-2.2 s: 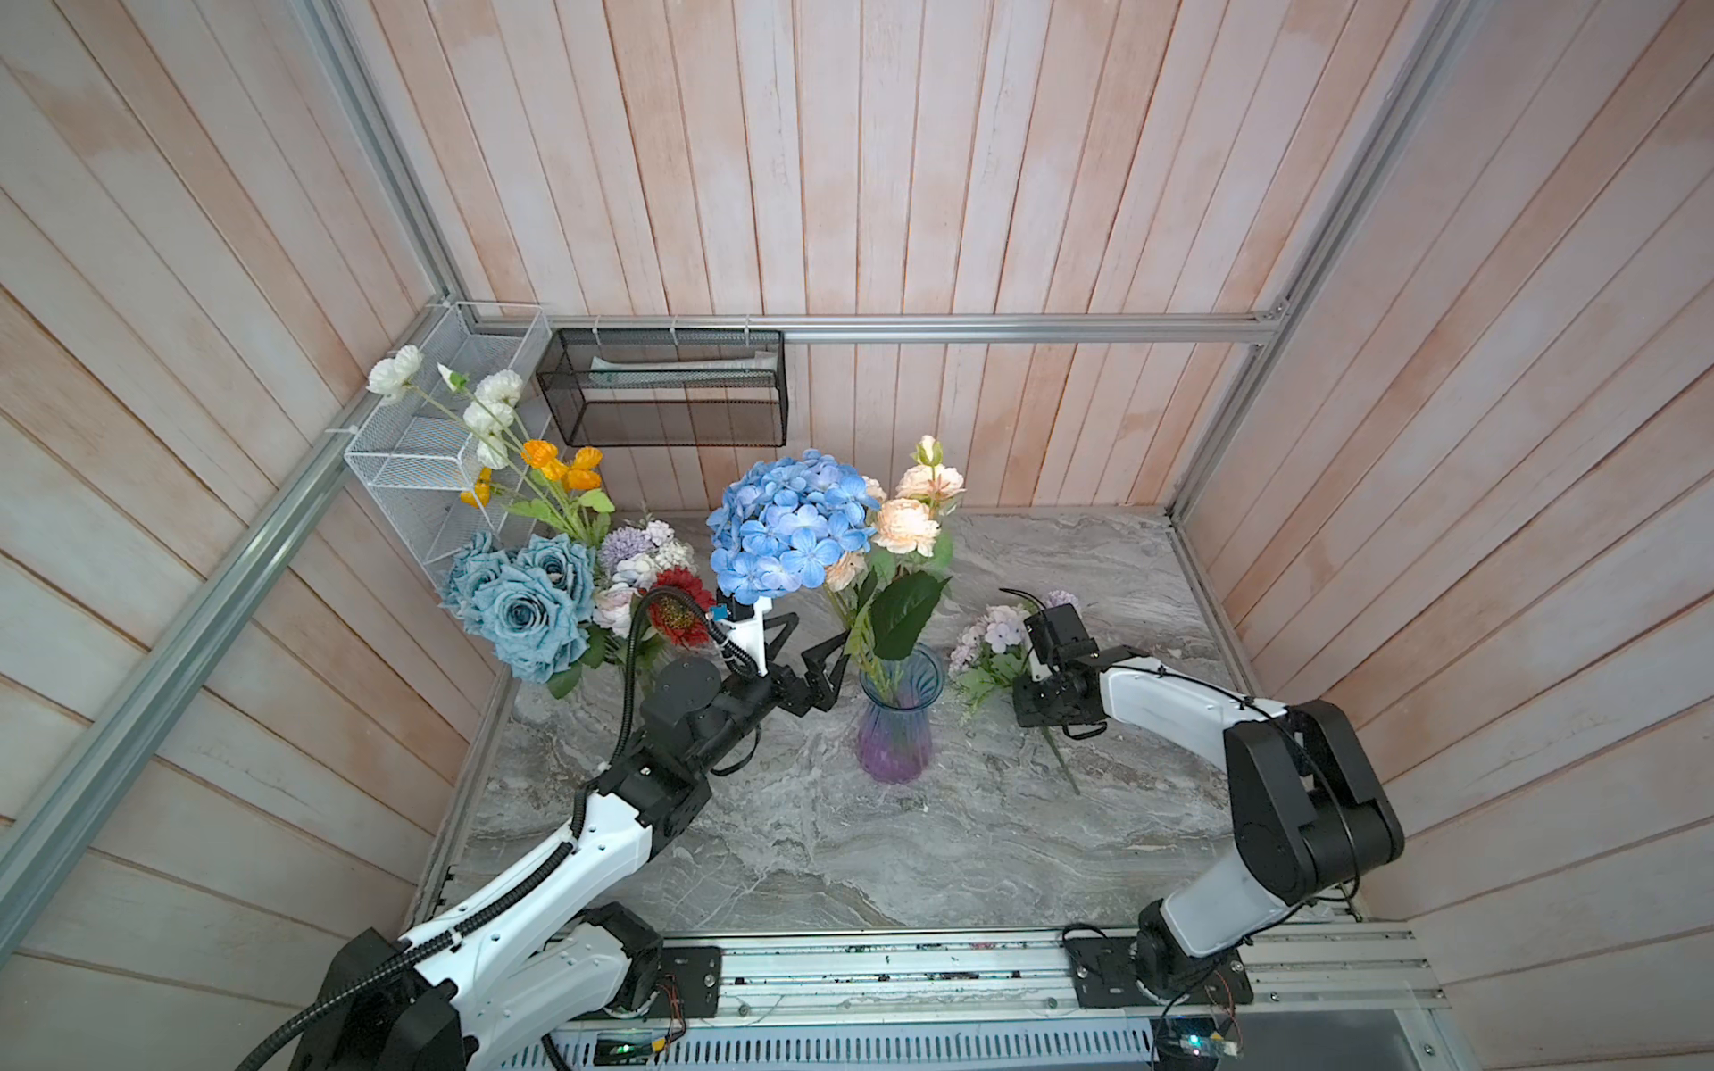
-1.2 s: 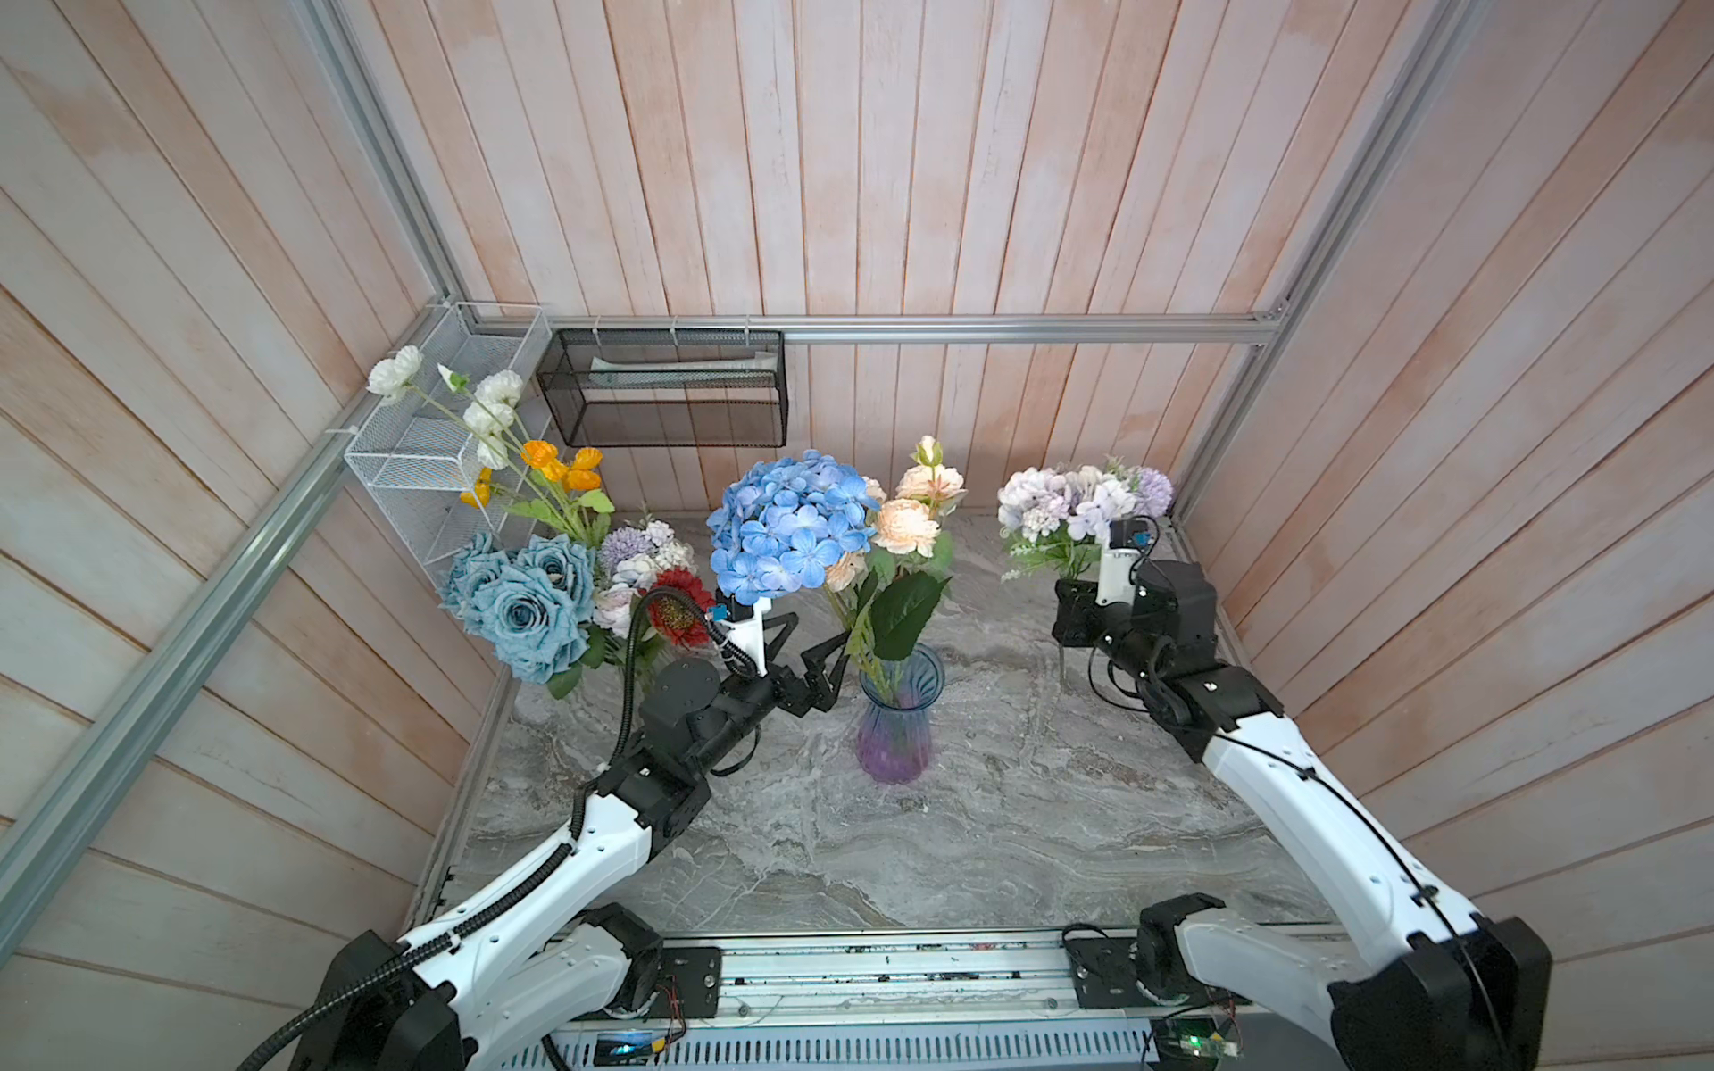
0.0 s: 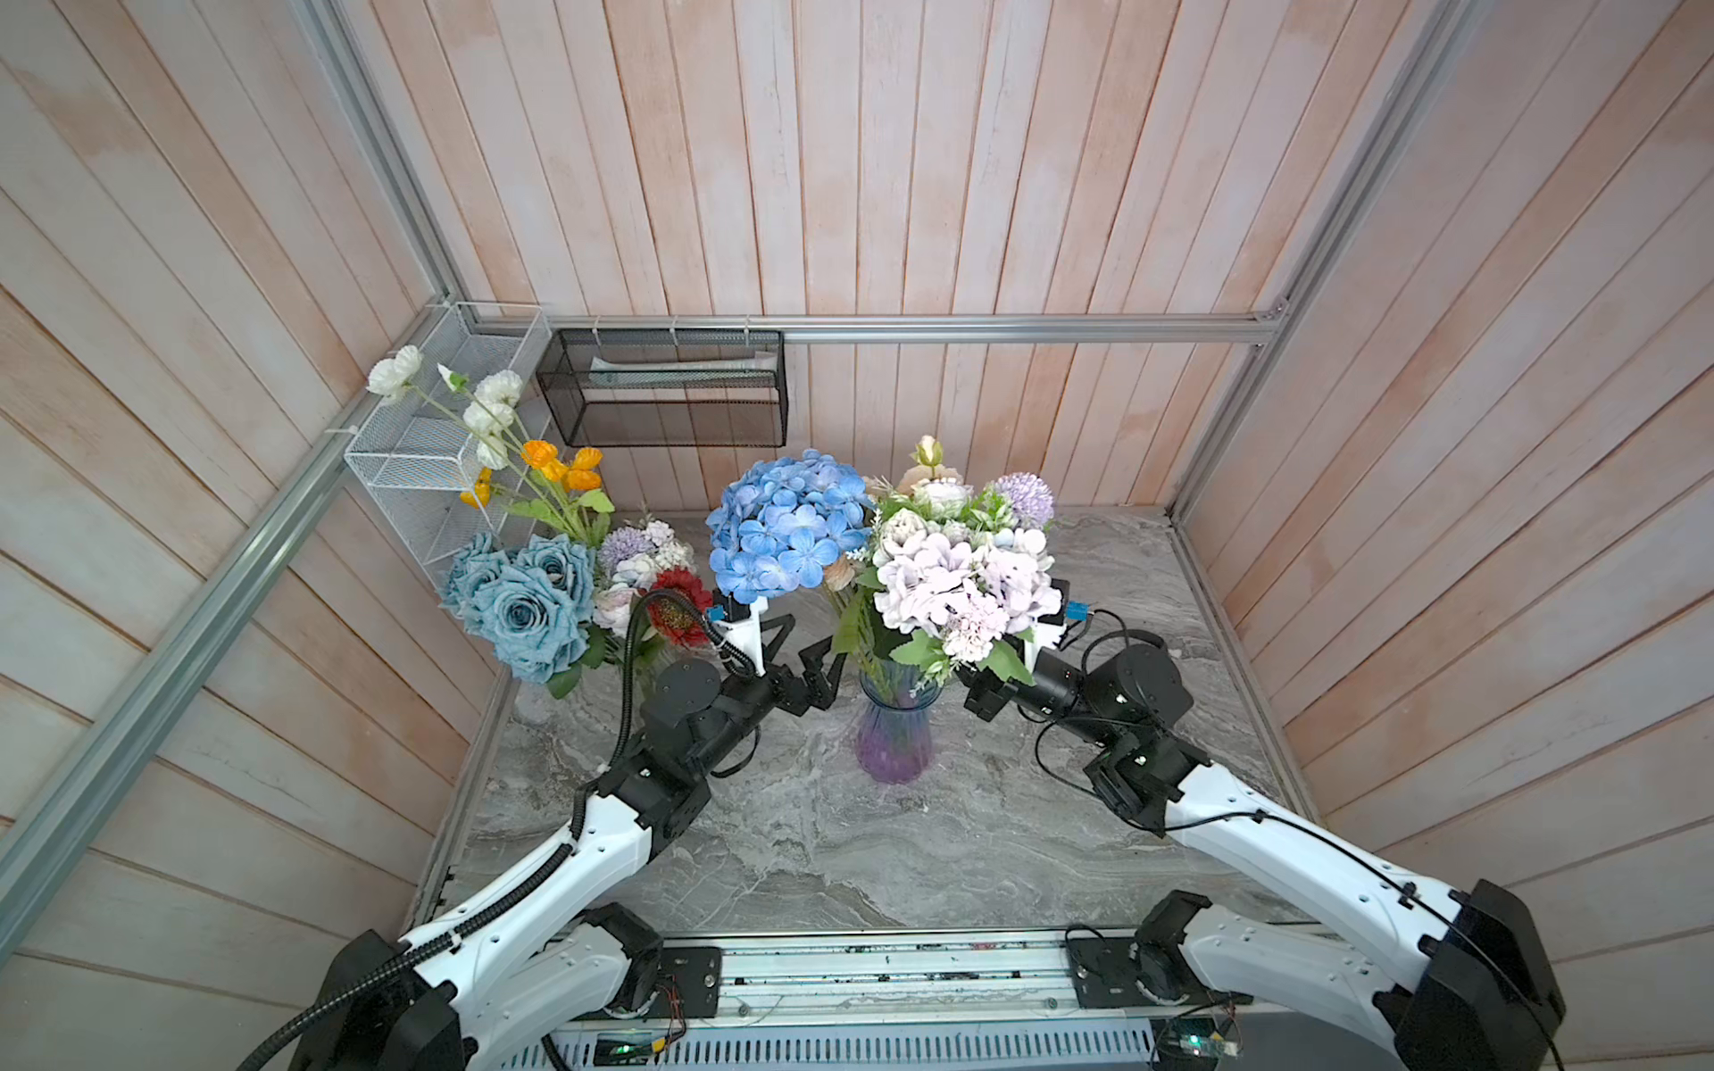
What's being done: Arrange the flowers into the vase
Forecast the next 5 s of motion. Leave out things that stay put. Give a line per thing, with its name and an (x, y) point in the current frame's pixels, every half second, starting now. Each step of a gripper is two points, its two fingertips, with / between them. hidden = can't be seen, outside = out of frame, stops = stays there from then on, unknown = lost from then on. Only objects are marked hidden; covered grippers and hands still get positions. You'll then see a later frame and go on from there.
lilac and white flower bouquet: (956, 581) (924, 633) (925, 654) (938, 658) (941, 666) (923, 676) (916, 680) (916, 680) (910, 683) stops
robot's left gripper: (794, 619)/(850, 635) (794, 619)/(850, 635) (795, 620)/(850, 635) (797, 621)/(852, 636) (797, 621)/(852, 636) (796, 622)/(851, 635) (778, 629)/(834, 641) (783, 662)/(838, 667) (801, 671)/(855, 674) stops
robot's right gripper: (923, 620)/(924, 617) (899, 662)/(900, 659) (907, 678)/(915, 664) (926, 686)/(941, 664) (942, 697)/(967, 674) (959, 698)/(989, 680) (953, 736)/(1006, 714) (918, 760)/(963, 715) (889, 737)/(934, 684) (882, 715)/(928, 665) (873, 702)/(915, 658)

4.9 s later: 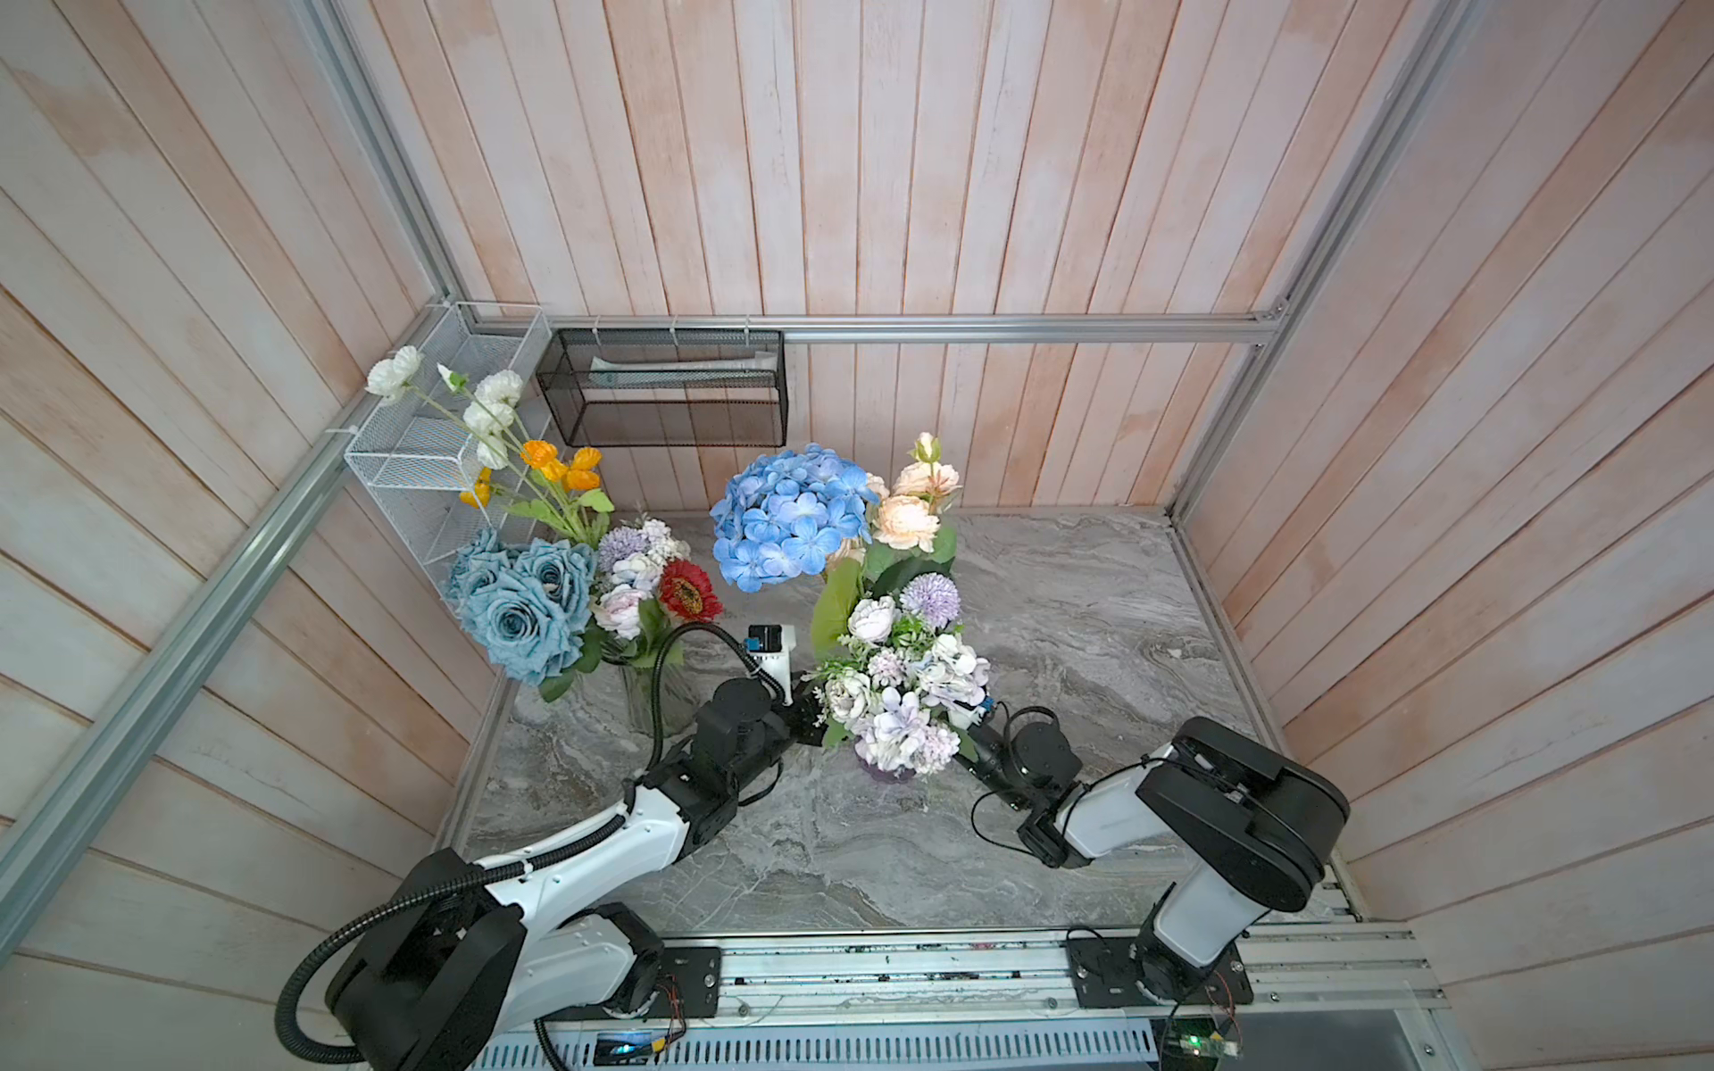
lilac and white flower bouquet: (903, 675) (904, 673) (906, 670) (918, 655) (958, 599) (968, 562) stops
blue and purple glass vase: (892, 715) (892, 713) (893, 710) (906, 697) (947, 651) (965, 619) stops
robot's left gripper: (811, 675)/(865, 679) (812, 675)/(866, 680) (815, 675)/(869, 680) (816, 672)/(871, 679) (802, 668)/(857, 676) (797, 675)/(853, 685) (795, 679)/(852, 690) (779, 734)/(840, 747) (691, 748)/(760, 736) (621, 717)/(690, 689) (599, 678)/(667, 652)
robot's right gripper: (873, 703)/(917, 658) (875, 698)/(910, 661) (870, 698)/(904, 662) (876, 689)/(908, 658) (939, 612)/(976, 595) (943, 583)/(992, 566) (951, 606)/(1009, 584) (976, 636)/(1035, 622) (978, 651)/(1037, 639) stops

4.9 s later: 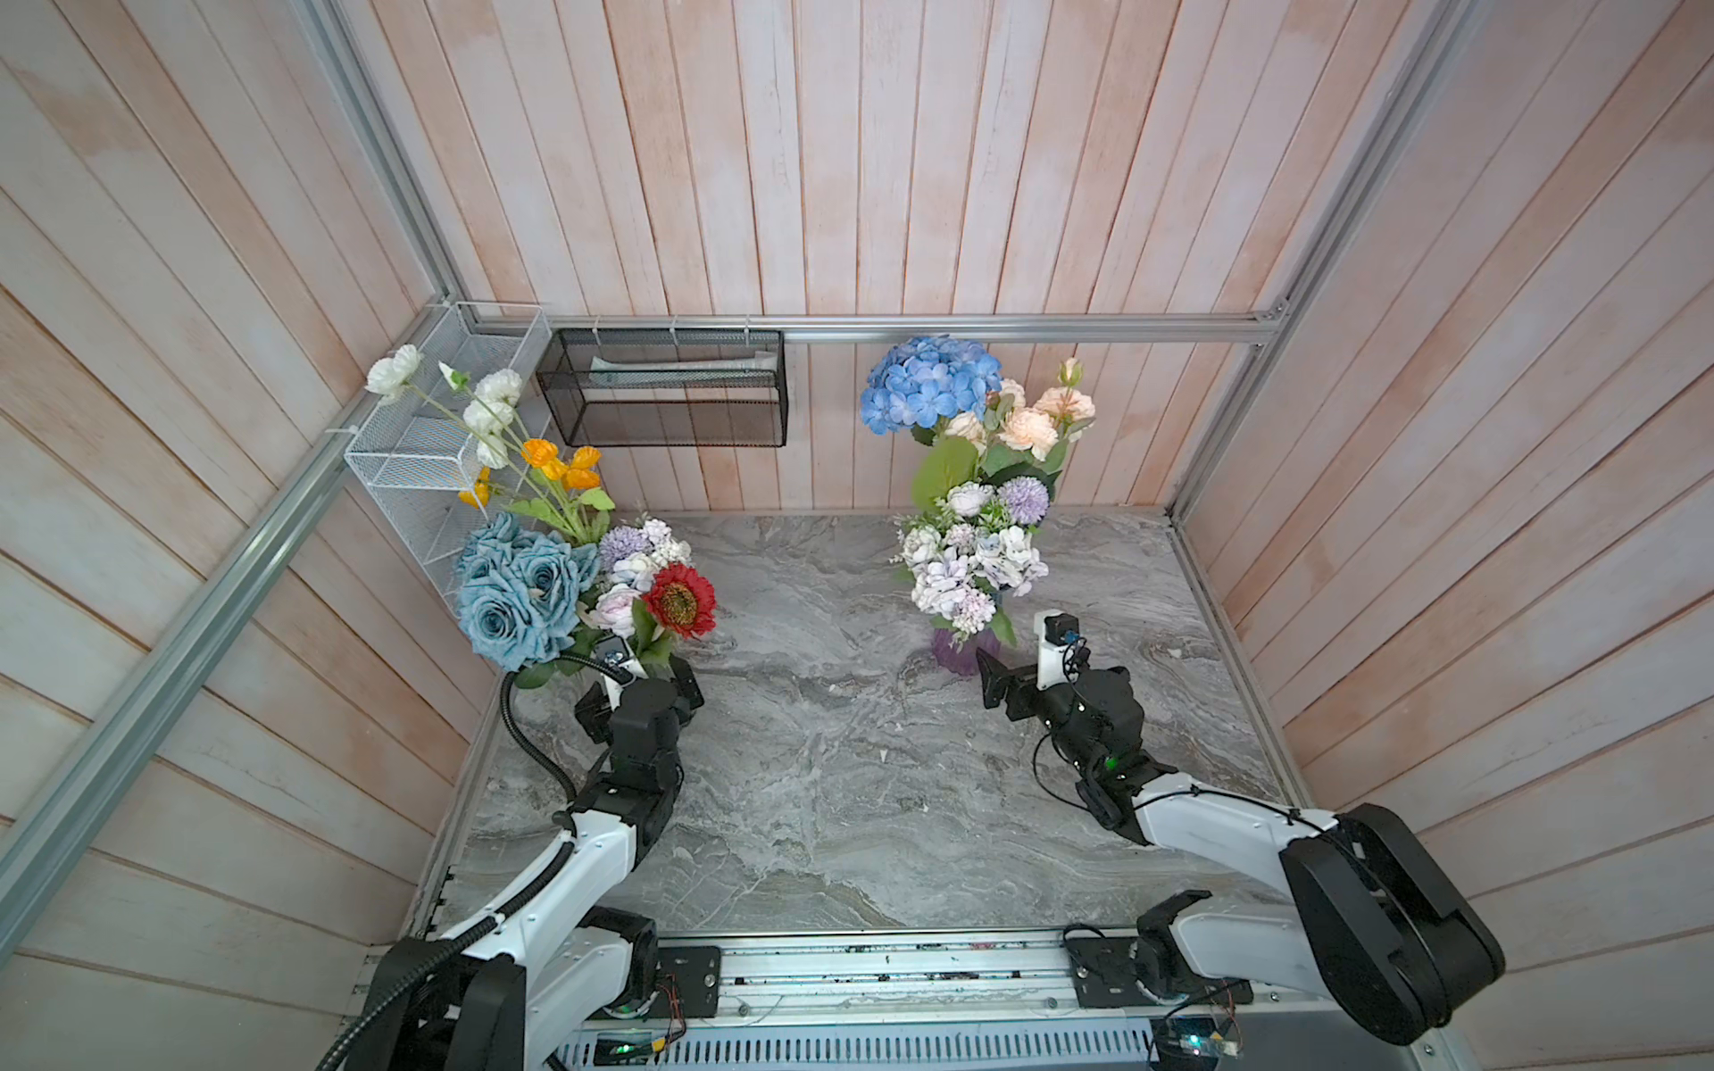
clear glass vase: (656, 691) (656, 685) (658, 679) (698, 677) (770, 657) (825, 636) stops
robot's left gripper: (600, 685)/(669, 658) (592, 657)/(660, 632) (614, 639)/(663, 627) (649, 631)/(697, 625) (744, 609)/(790, 611) (811, 586)/(855, 592) (796, 588)/(861, 596) (770, 642)/(836, 651) (657, 651)/(728, 640) (625, 667)/(691, 658) (622, 657)/(688, 649)
robot's right gripper: (979, 651)/(1039, 637) (979, 650)/(1040, 636) (981, 647)/(1042, 632) (981, 647)/(1042, 632) (984, 646)/(1045, 631) (1022, 646)/(1089, 639) (1060, 643)/(1128, 647) (1100, 643)/(1168, 660) stops

